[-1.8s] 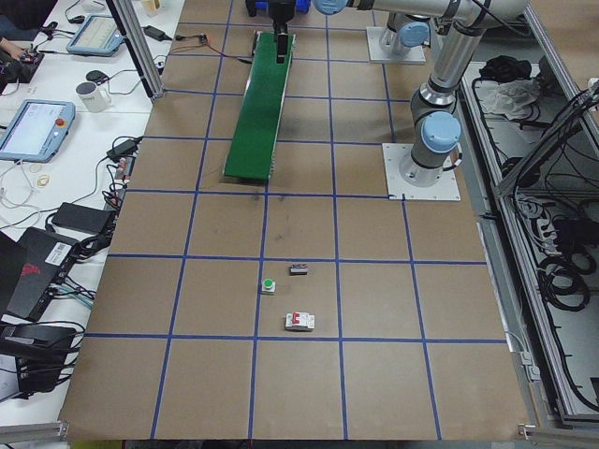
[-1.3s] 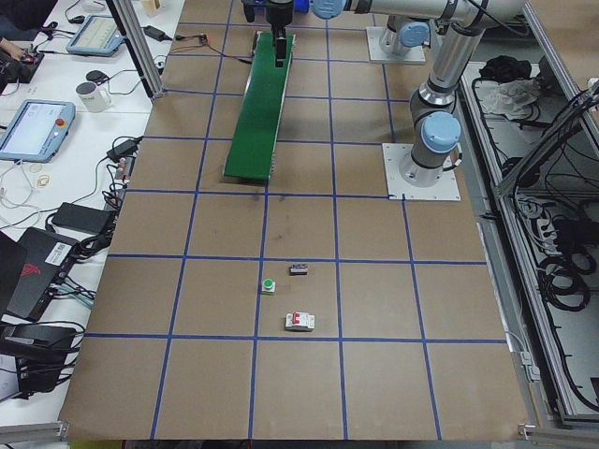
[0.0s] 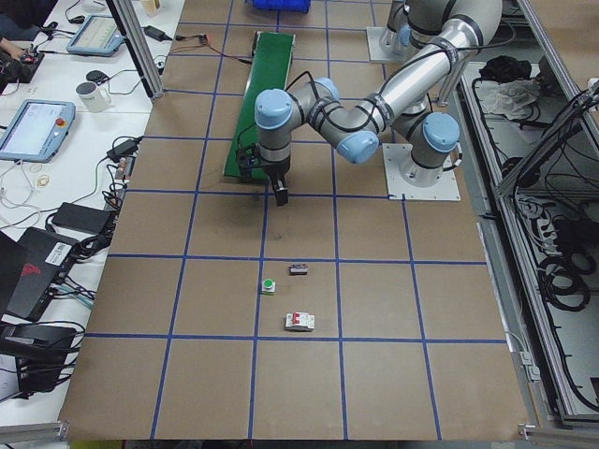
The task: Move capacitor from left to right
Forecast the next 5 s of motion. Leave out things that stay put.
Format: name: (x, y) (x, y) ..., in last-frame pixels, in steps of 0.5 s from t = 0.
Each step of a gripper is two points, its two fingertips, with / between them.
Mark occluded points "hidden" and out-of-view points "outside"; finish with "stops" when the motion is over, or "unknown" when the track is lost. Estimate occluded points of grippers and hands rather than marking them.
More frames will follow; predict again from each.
dark cylindrical capacitor: (299, 269) (299, 269) (299, 269) (299, 269) (299, 269) (288, 249) (274, 224) (261, 200) (243, 173) (234, 156) (239, 152)
robot's left gripper: (279, 195)/(272, 171) (282, 248)/(277, 222) (291, 274)/(286, 248) (294, 276)/(290, 250) (302, 281)/(299, 258) (302, 276)/(301, 266) (278, 246)/(280, 237) (257, 184)/(259, 177) (241, 162)/(243, 155) (236, 160)/(237, 154) (241, 157)/(242, 151)

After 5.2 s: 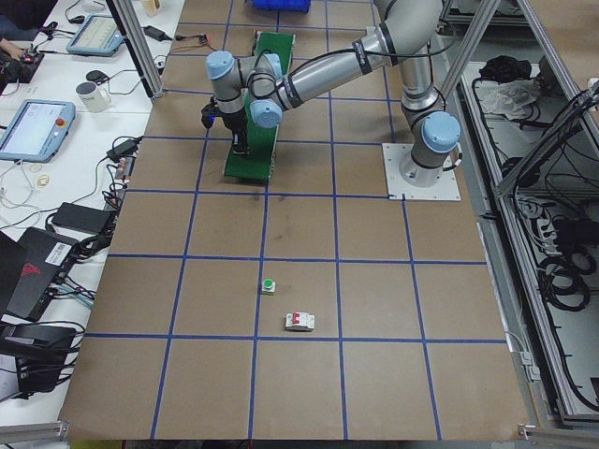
dark cylindrical capacitor: (241, 151) (244, 145) (248, 140) (251, 134) (253, 127) (254, 119) (256, 112) (257, 106) (259, 99) (261, 93) (262, 86)
robot's left gripper: (244, 156)/(245, 150) (250, 157)/(251, 150) (250, 153)/(252, 141) (259, 127)/(260, 109) (268, 85)/(268, 66) (274, 67)/(274, 48) stops
robot's right gripper: outside outside outside outside (293, 1)/outside (279, 32)/(281, 19) (276, 42)/(278, 35) (277, 43)/(279, 37) (275, 44)/(276, 37) stops

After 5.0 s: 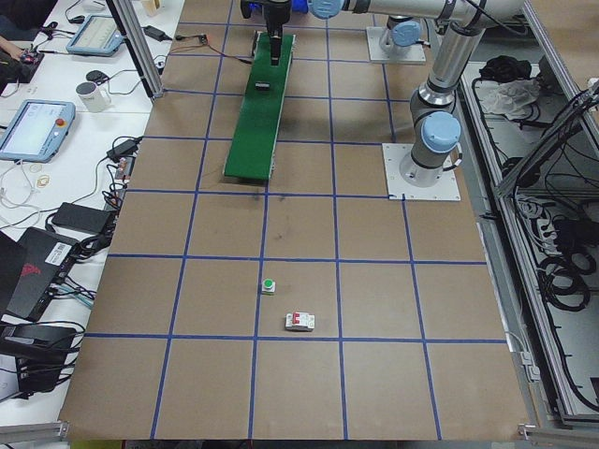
dark cylindrical capacitor: (262, 86) (264, 78) (266, 71) (267, 65) (269, 59) (270, 53) (271, 48) (271, 45) hidden hidden hidden
robot's right gripper: (273, 46)/(274, 39) (273, 46)/(275, 40) (273, 46)/(275, 40) (273, 47)/(275, 40) (273, 47)/(275, 41) (273, 47)/(275, 41) (273, 48)/(275, 42) (273, 47)/(274, 45) (264, 31)/(265, 27) outside outside

